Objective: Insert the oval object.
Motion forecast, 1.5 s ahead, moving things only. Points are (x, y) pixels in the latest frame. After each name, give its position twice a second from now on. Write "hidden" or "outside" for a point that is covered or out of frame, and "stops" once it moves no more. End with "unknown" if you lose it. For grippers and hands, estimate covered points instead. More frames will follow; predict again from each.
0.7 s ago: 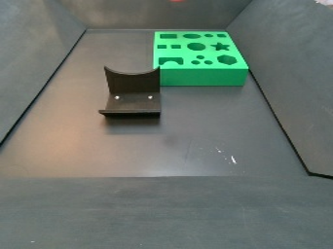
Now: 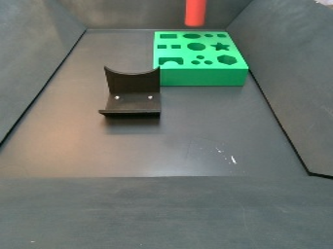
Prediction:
red oval peg: (196, 0) (195, 6) (194, 11) (196, 16)

